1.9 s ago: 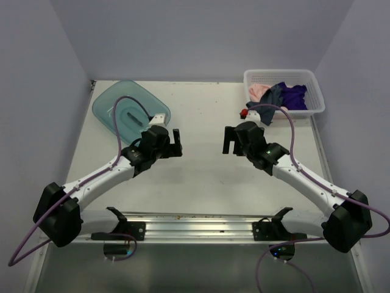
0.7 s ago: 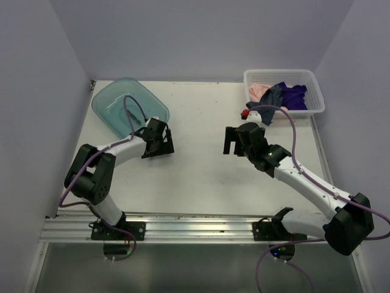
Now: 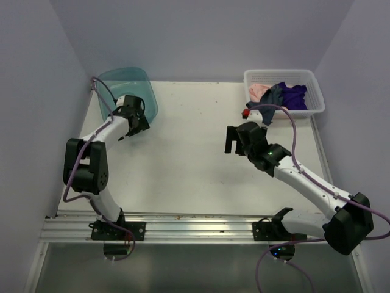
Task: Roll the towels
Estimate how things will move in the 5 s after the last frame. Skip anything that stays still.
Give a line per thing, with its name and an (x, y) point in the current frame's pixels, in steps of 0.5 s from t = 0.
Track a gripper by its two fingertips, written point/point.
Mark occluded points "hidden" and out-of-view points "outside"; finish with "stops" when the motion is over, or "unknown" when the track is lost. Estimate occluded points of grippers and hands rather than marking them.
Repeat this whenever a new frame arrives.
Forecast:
dark blue-grey towel: (268, 103) (267, 103) (266, 105) (265, 107) (237, 136) (217, 154) (213, 156) (213, 156) (212, 155) (214, 124) (208, 141)
robot's left gripper: (124, 136)/(142, 129) (130, 127)/(150, 120) (157, 120)/(176, 118) (147, 120)/(165, 117) (144, 117)/(163, 113) (150, 113)/(170, 110) (176, 167)/(194, 169) (187, 174)/(201, 175) (192, 174)/(192, 174) (187, 92)/(187, 92) (176, 125)/(176, 125)
robot's right gripper: (228, 144)/(250, 143) (258, 110)/(276, 117) (258, 106)/(266, 109) (267, 99)/(267, 99) (233, 113)/(234, 113) (215, 149)/(227, 148) (231, 163)/(240, 164) (225, 165)/(232, 166) (230, 160)/(230, 160) (241, 87)/(241, 87) (247, 132)/(247, 132)

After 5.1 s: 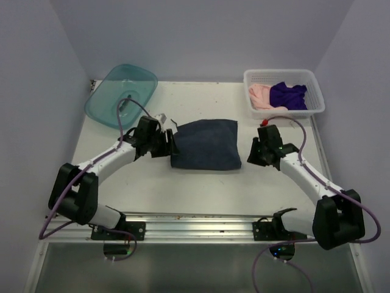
dark blue-grey towel: (207, 146) (208, 153) (208, 153) (208, 153) (208, 153) (208, 153) (207, 154) (206, 155) (206, 154) (207, 147) (205, 145)
robot's left gripper: (168, 154)/(179, 152) (165, 165)/(177, 163) (172, 176)/(182, 174) (174, 175)/(180, 174) (177, 173)/(177, 173) (173, 174)/(173, 174) (172, 175)/(172, 175) (172, 175)/(172, 175) (171, 176)/(171, 176) (172, 161)/(172, 161) (170, 125)/(170, 125)
robot's right gripper: (248, 160)/(252, 161) (248, 167)/(256, 170) (242, 168)/(254, 172) (237, 171)/(248, 174) (236, 175)/(246, 178) (236, 175)/(242, 177) (236, 176)/(239, 177) (235, 176)/(242, 179) (235, 179)/(237, 180) (240, 164)/(240, 164) (244, 133)/(244, 133)

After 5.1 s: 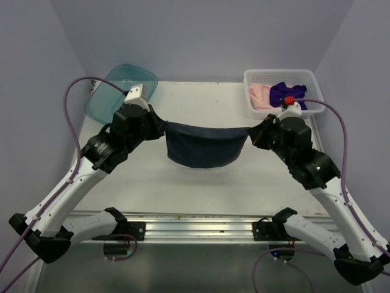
dark blue-grey towel: (205, 145) (204, 151) (202, 155) (197, 152) (198, 150) (198, 153) stops
robot's left gripper: (166, 123)/(166, 123) (153, 124)/(153, 124) (159, 127)/(159, 127) (162, 126)/(162, 126) (167, 129)/(167, 129) (162, 153)/(162, 153) (162, 157)/(162, 157) (162, 160)/(162, 160) (158, 160)/(166, 158) (170, 145)/(175, 144) (172, 143)/(177, 142)
robot's right gripper: (249, 130)/(249, 130) (261, 135)/(261, 135) (254, 141)/(254, 141) (233, 126)/(233, 126) (232, 134)/(232, 134) (232, 159)/(232, 159) (232, 159)/(232, 159) (232, 161)/(232, 161) (231, 160)/(237, 161) (224, 145)/(225, 145) (228, 144)/(229, 144)

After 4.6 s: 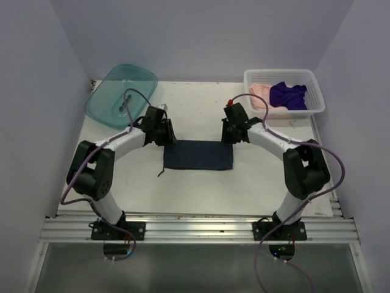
dark blue-grey towel: (198, 155) (199, 153) (201, 156) (203, 159) stops
robot's left gripper: (171, 143)/(176, 142) (173, 140)/(179, 139) (187, 130)/(192, 130) (197, 128)/(205, 129) (184, 132)/(188, 133) (188, 138)/(192, 138) (180, 138)/(188, 138) (183, 163)/(191, 164) (186, 181)/(193, 181) (189, 186)/(195, 186) (190, 187)/(193, 187)
robot's right gripper: (223, 142)/(224, 142) (229, 144)/(230, 144) (227, 166)/(227, 166) (222, 168)/(223, 168) (223, 172)/(223, 172) (223, 177)/(224, 177) (221, 178)/(222, 178) (220, 185)/(221, 185) (220, 183)/(225, 182) (221, 185)/(226, 185) (220, 186)/(221, 186)

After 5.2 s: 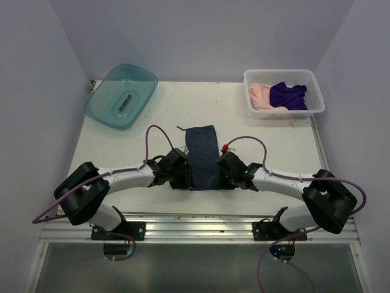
robot's left gripper: (187, 187)/(194, 187) (188, 188)/(192, 188) (189, 188)/(195, 187) (187, 189)/(193, 188) (189, 188)/(194, 187) (193, 188)/(193, 188) (189, 187)/(189, 187) (188, 177)/(188, 177) (186, 168)/(186, 168) (183, 181)/(187, 180) (181, 186)/(188, 185)
robot's right gripper: (219, 186)/(219, 186) (221, 187)/(224, 187) (222, 188)/(222, 188) (218, 190)/(220, 190) (217, 189)/(223, 189) (219, 189)/(220, 189) (218, 187)/(218, 187) (215, 176)/(215, 176) (214, 168)/(214, 168) (215, 183)/(216, 183) (213, 185)/(218, 185)

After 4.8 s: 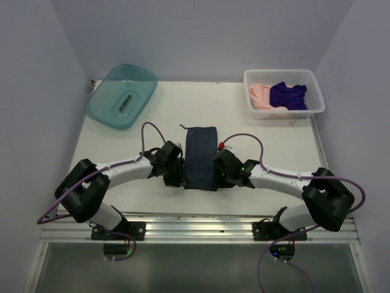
dark blue-grey towel: (201, 159) (201, 159) (201, 159) (201, 159) (202, 159) (201, 157) (200, 153) (200, 151) stops
robot's left gripper: (180, 185)/(187, 184) (184, 186)/(189, 185) (187, 186)/(189, 185) (185, 187)/(190, 186) (186, 188)/(189, 187) (185, 186)/(185, 186) (187, 172)/(187, 172) (187, 164)/(187, 164) (179, 160)/(189, 157) (188, 157)/(190, 157) (188, 160)/(191, 160)
robot's right gripper: (213, 185)/(218, 185) (214, 188)/(218, 188) (214, 188)/(216, 188) (214, 188)/(218, 188) (216, 189)/(218, 189) (217, 185)/(217, 185) (214, 173)/(214, 173) (214, 164)/(214, 164) (210, 156)/(220, 156) (215, 160)/(216, 160) (215, 159)/(215, 159)

